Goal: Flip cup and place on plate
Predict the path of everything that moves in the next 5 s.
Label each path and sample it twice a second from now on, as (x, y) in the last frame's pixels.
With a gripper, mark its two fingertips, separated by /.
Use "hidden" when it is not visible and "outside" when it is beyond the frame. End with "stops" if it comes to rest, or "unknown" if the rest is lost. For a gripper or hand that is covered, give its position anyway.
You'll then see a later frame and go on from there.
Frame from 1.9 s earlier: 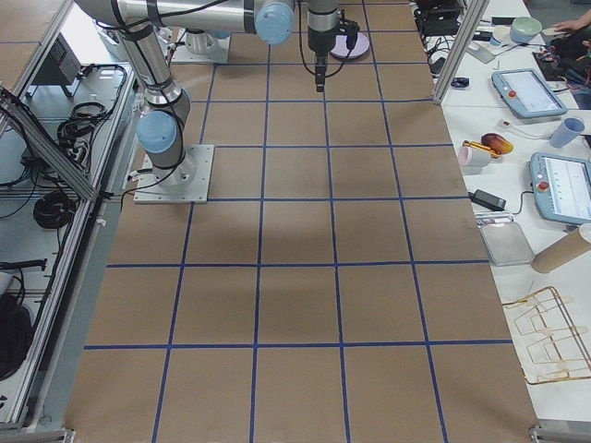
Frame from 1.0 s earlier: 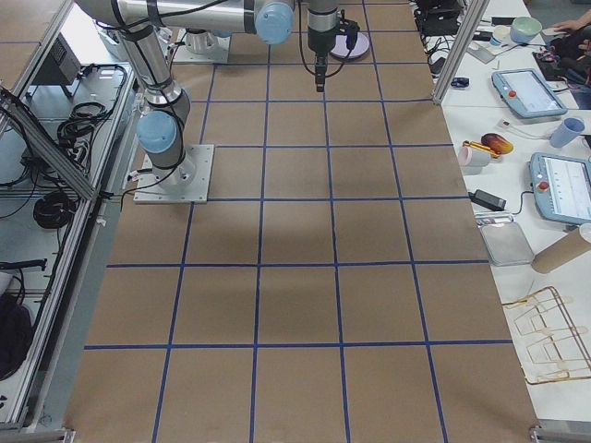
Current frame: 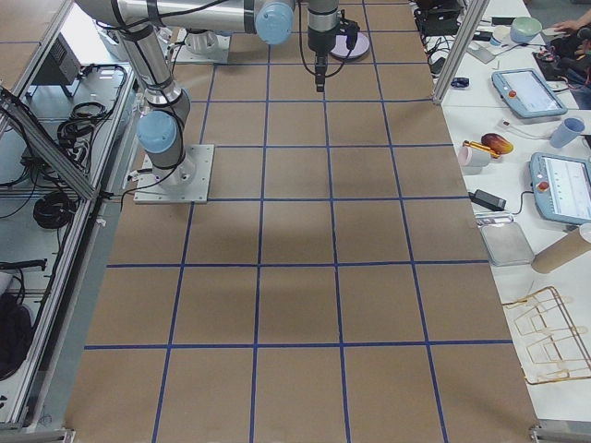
robot's left gripper: outside outside outside outside outside outside (306, 0)/outside (306, 3)/outside (307, 5)/outside (307, 6)/outside (308, 7)/(309, 0)

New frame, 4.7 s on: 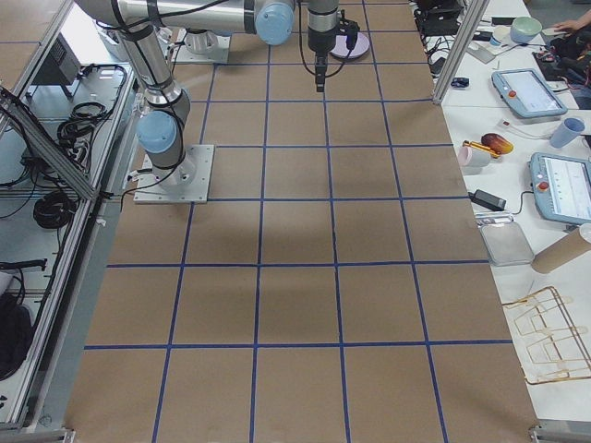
robot's left gripper: (307, 7)/outside (308, 6)/(309, 2) (309, 5)/(309, 3) (309, 4)/(309, 2) (310, 2)/(310, 1) (311, 1)/outside (311, 0)/outside outside outside outside outside

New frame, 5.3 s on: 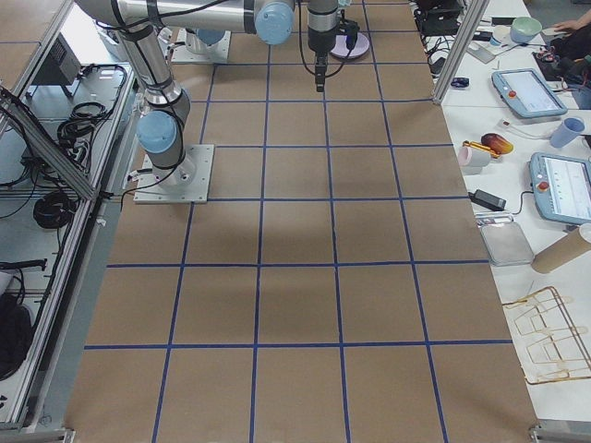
light blue cup: (344, 2) (350, 6) (355, 11) (359, 15) (360, 19) (359, 24) (355, 29) (351, 35) (348, 39) (346, 41) (345, 42)
robot's left gripper: outside (339, 10)/(339, 10) (342, 19)/(343, 19) (342, 27)/(342, 27) (342, 34)/(342, 35) (341, 36)/(341, 37) (340, 39)/(340, 41) (340, 42)/(340, 43) (340, 43)/(339, 44) (340, 41)/(338, 47) (340, 35)/(336, 47)

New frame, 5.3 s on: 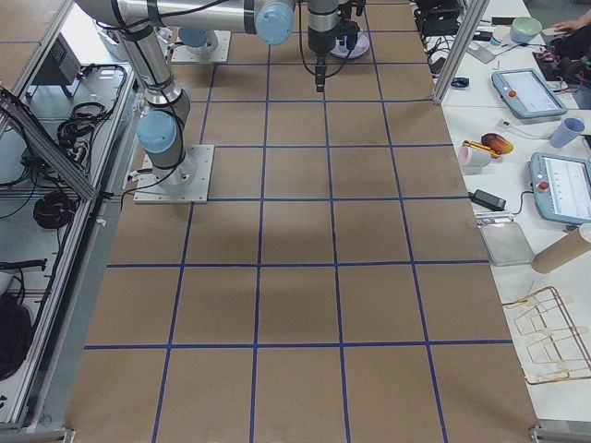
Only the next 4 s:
robot's left gripper: (340, 34)/(336, 45) (339, 26)/(336, 37) (339, 10)/(337, 21) outside/(334, 7) outside outside outside outside outside

